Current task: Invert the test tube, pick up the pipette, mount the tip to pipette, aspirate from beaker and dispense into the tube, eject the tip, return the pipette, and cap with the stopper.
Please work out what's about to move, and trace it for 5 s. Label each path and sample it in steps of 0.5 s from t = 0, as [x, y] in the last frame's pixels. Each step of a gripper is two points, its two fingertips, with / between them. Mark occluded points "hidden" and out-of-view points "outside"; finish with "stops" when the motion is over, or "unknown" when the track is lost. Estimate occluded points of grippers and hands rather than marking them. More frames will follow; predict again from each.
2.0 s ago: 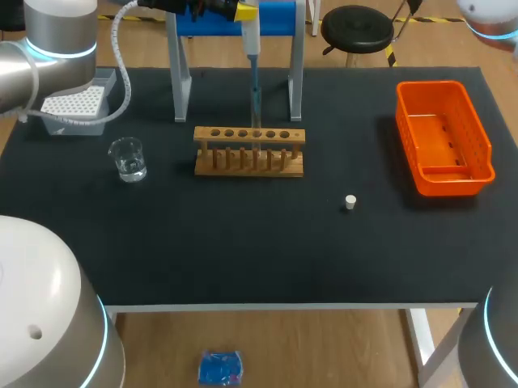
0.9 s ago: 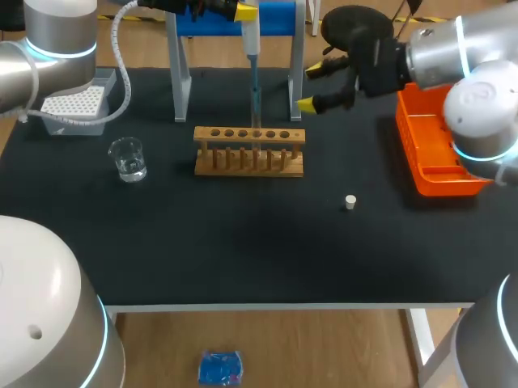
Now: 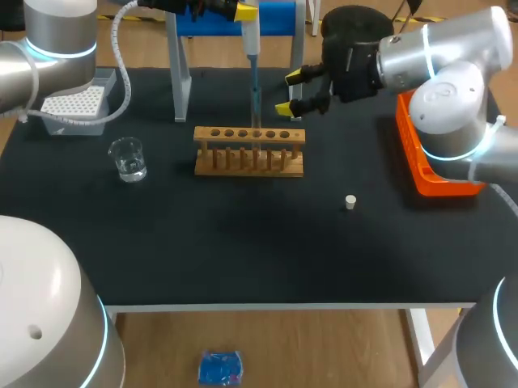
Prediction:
white and blue pipette: [251, 27] [252, 25] [253, 22] [256, 12] [258, 5] [245, 3] [227, 28] [217, 69] [237, 93] [256, 102] [262, 104]
clear pipette tip: [256, 102] [256, 99] [256, 97] [255, 88] [254, 78] [240, 74] [225, 101] [220, 143] [239, 165] [256, 173] [262, 177]
robot's left gripper: [258, 3]/[257, 10] [258, 3]/[257, 10] outside/[260, 5] outside outside outside [226, 1]/[225, 10] [222, 47]/[223, 56] [245, 72]/[247, 82] [266, 77]/[268, 87] [271, 81]/[273, 90]

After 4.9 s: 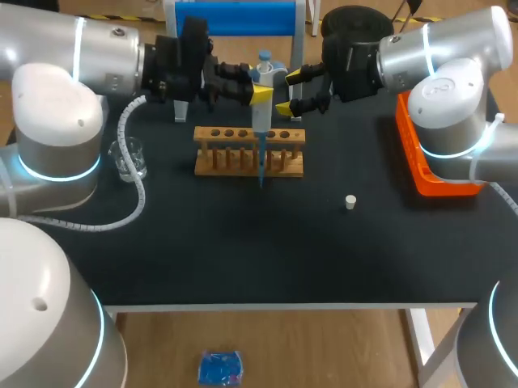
robot's right gripper: [275, 109]/[283, 83] [275, 109]/[283, 83] [294, 124]/[300, 95] [306, 139]/[305, 106] [290, 144]/[286, 106] [272, 137]/[272, 103] [253, 126]/[254, 95] [244, 122]/[247, 90] [247, 117]/[250, 86] stops

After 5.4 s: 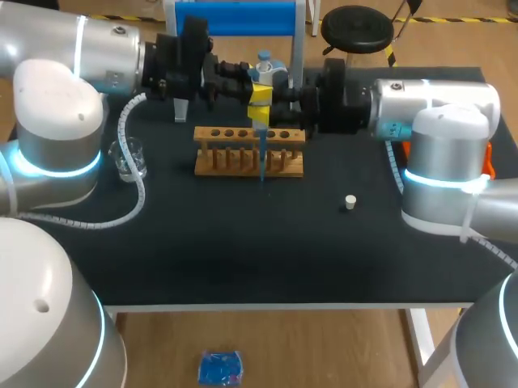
white and blue pipette: [262, 102] [261, 102] [261, 101] [262, 100] [265, 100] [288, 89] [340, 71] [394, 63] [436, 63] [462, 72] [472, 79]
clear pipette tip: [262, 173] [256, 173] [258, 172] [260, 172] [266, 172] [288, 163] [334, 143] [380, 132] [417, 128] [436, 135] [443, 139]
robot's left gripper: [270, 80]/[272, 89] [271, 80]/[272, 89] [271, 79]/[272, 88] [271, 79]/[273, 88] [271, 76]/[275, 95] [269, 70]/[276, 102] stops
robot's right gripper: [245, 109]/[246, 97] [243, 110]/[244, 101] [243, 108]/[244, 99] [245, 107]/[246, 99] [246, 107]/[247, 98] [267, 95]/[268, 87] [326, 74]/[324, 66] [386, 63]/[383, 55] [425, 68]/[422, 60] [449, 78]/[445, 70] [459, 84]/[455, 76]

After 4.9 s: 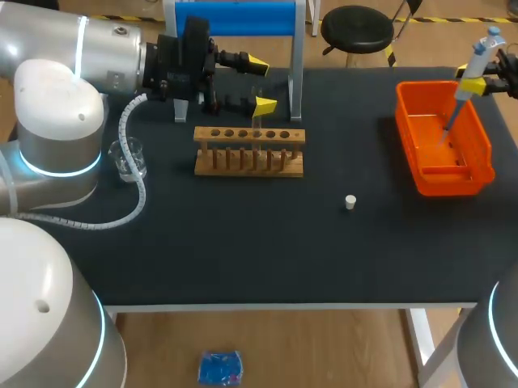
robot's left gripper: [269, 70]/[276, 102] [269, 70]/[276, 102] [269, 70]/[276, 102] [269, 70]/[276, 102] [292, 50]/[307, 80] [359, 20]/[382, 50] [403, 14]/[429, 42] [413, 16]/[440, 44] [441, 29]/[465, 57] [474, 41]/[478, 47] [485, 47]/[485, 47]

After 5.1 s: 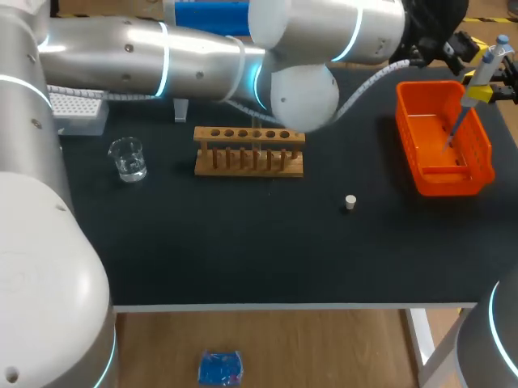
clear pipette tip: [448, 142] [448, 142] [448, 142] [448, 142] [448, 143] [449, 145] [448, 146] [446, 153] [437, 177] stops
robot's left gripper: [487, 47]/[487, 47] [489, 42]/[489, 42] [491, 41]/[491, 41] [494, 44]/[494, 44] [492, 46]/[492, 46] [490, 49]/[490, 49] [493, 51]/[493, 51] [493, 54]/[493, 54] [489, 56]/[489, 56] [486, 41]/[493, 50] [446, 32]/[469, 58]

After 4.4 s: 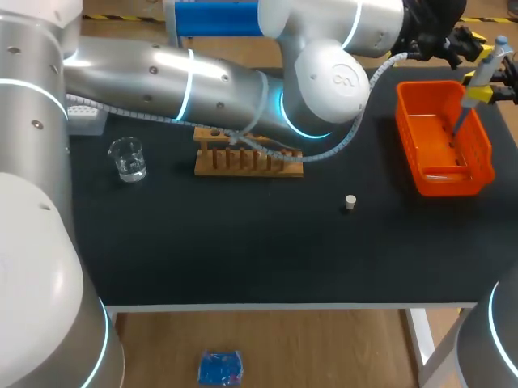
robot's left gripper: [488, 43]/[492, 48] [456, 29]/[477, 55] [407, 48]/[434, 67] [428, 55]/[442, 80] [437, 65]/[431, 84] [428, 98]/[423, 121] [401, 122]/[411, 152] [344, 121]/[370, 144] [334, 132]/[355, 161] [323, 123]/[333, 156] [304, 130]/[312, 164]

